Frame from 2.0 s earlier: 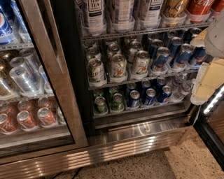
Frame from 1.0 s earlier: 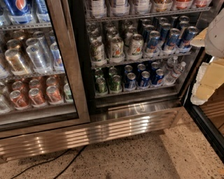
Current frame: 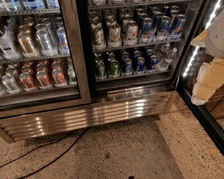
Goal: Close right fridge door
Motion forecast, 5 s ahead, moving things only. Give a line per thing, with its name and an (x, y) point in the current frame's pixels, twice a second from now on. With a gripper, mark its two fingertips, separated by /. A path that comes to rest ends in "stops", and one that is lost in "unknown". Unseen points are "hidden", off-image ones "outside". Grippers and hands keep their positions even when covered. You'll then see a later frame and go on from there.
glass fridge door with steel frame: (205, 77) (195, 68) (171, 57) (124, 52) (100, 52) (89, 55) (77, 57) (76, 61) stops
robot gripper with yellow fingers: (191, 43)/(195, 103) (191, 43)/(196, 103) (190, 43)/(195, 103) (190, 43)/(195, 103) (190, 43)/(194, 103) (190, 43)/(194, 103) (190, 43)/(194, 102) (190, 45)/(194, 101) (189, 50)/(190, 97) (186, 62)/(187, 83) (186, 70)/(187, 74)

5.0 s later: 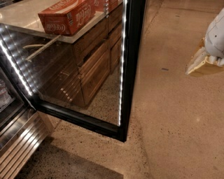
glass fridge door with steel frame: (76, 61) (76, 61) (76, 61) (76, 61) (76, 61) (76, 61) (76, 61) (76, 61) (76, 61) (105, 62) (134, 63)
robot gripper with yellow fingers: (186, 70)/(187, 74) (184, 71)/(185, 75) (180, 72)/(181, 76) (165, 71)/(167, 75) (151, 66)/(152, 70) (146, 62)/(147, 66) (140, 58)/(142, 62) (136, 55)/(138, 58) (135, 51)/(137, 54) (134, 51)/(135, 54) (132, 52)/(134, 55)

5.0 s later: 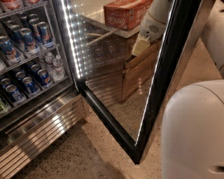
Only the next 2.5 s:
glass fridge door with steel frame: (134, 63) (137, 67) (97, 65) (108, 59) (110, 56) (109, 56)

